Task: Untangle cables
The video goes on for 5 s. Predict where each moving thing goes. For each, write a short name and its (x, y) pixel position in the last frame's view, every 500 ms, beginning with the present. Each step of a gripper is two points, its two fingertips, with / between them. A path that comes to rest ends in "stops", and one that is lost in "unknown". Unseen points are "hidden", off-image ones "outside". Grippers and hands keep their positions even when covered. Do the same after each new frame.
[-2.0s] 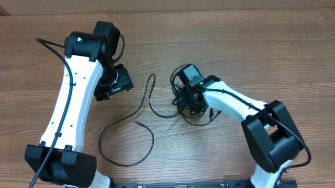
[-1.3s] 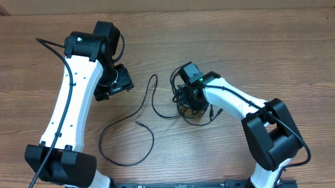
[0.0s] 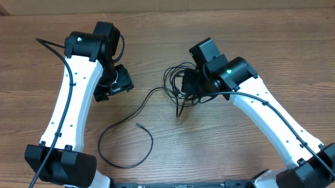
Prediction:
long loose black cable: (139, 124) (137, 127) (137, 128) (137, 128) (137, 128) (137, 128) (136, 130) stops
robot's left gripper: (109, 98)/(127, 90) (109, 98)/(128, 91) (109, 100)/(128, 93) (113, 100)/(132, 95) (115, 100)/(134, 93) stops
robot's right gripper: (186, 88)/(186, 88) (177, 98)/(178, 98) (173, 104)/(181, 104) (174, 113)/(192, 113) (173, 120)/(191, 124) (163, 125)/(178, 128) (157, 133)/(171, 136) (156, 136)/(163, 137) (160, 138)/(164, 138) (154, 134)/(175, 136) (156, 135)/(172, 138)

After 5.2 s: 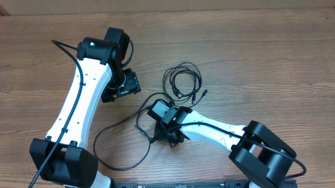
long loose black cable: (134, 131) (131, 138) (133, 133) (139, 125) (179, 107) (228, 95) (245, 96) (241, 108) stops
robot's right gripper: (160, 137)/(168, 138) (159, 130)/(159, 130) (191, 119)/(191, 119) (199, 110)/(199, 110) (243, 96)/(243, 96) (296, 95)/(296, 95) (311, 95)/(311, 95) (285, 85)/(307, 107) (232, 87)/(257, 98) (184, 112)/(205, 112) (168, 122)/(185, 120)

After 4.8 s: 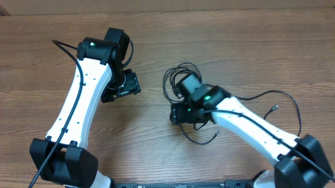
long loose black cable: (241, 111) (241, 111) (241, 111) (241, 111) (244, 110) (258, 105) (272, 100) (288, 99) (298, 98) stops
robot's left gripper: (115, 99)/(134, 93) (114, 100)/(135, 93) (115, 99)/(134, 93) (115, 99)/(134, 93) (115, 99)/(135, 93) (114, 99)/(135, 93) (115, 99)/(135, 93) (115, 99)/(135, 93) (115, 100)/(134, 93) (112, 100)/(138, 91) (127, 97)/(153, 93)
robot's right gripper: (173, 119)/(191, 117) (172, 122)/(185, 121) (176, 121)/(183, 121) (176, 118)/(183, 118) (178, 118)/(181, 118) (188, 118)/(188, 118) (234, 81)/(234, 81) (294, 74)/(299, 79) (274, 77)/(294, 95) (251, 76)/(271, 92) (238, 68)/(259, 81)

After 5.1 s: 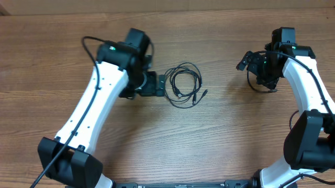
robot's left gripper: (136, 95)/(162, 94) (148, 95)/(174, 97) (155, 88)/(181, 90) (156, 84)/(182, 87) (157, 82)/(183, 85) (156, 85)/(182, 86) stops
robot's right gripper: (238, 68)/(259, 81) (237, 74)/(257, 87) (236, 72)/(257, 84) (237, 70)/(257, 83) (241, 64)/(261, 79) (240, 61)/(258, 78) (243, 67)/(261, 84) (317, 68)/(326, 94) outside outside outside

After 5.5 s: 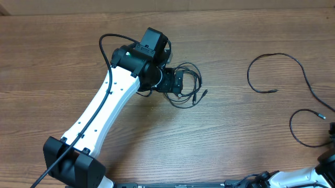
long loose black cable: (297, 98) (297, 98) (297, 98) (297, 97) (288, 75) (280, 52) (273, 50) (270, 52) stops
robot's right gripper: (333, 136)/outside (328, 138)/(331, 155) (328, 139)/(330, 154) (324, 142)/(325, 148) (327, 130)/(327, 130) (318, 65)/(318, 65) (298, 56)/(305, 66) (281, 52)/(294, 64) (249, 66)/(267, 73) (253, 69)/(268, 73) (255, 68)/(267, 71)

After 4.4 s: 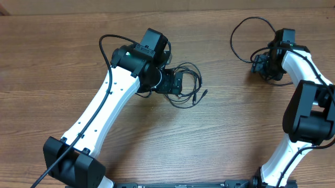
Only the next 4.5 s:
robot's right gripper: (253, 70)/(267, 74) (254, 68)/(267, 72) (256, 70)/(265, 73) (268, 71)/(268, 71) (281, 52)/(284, 53) (260, 43)/(276, 52) (247, 42)/(262, 52) (246, 58)/(258, 67) (251, 59)/(256, 63) (251, 59)/(257, 64)

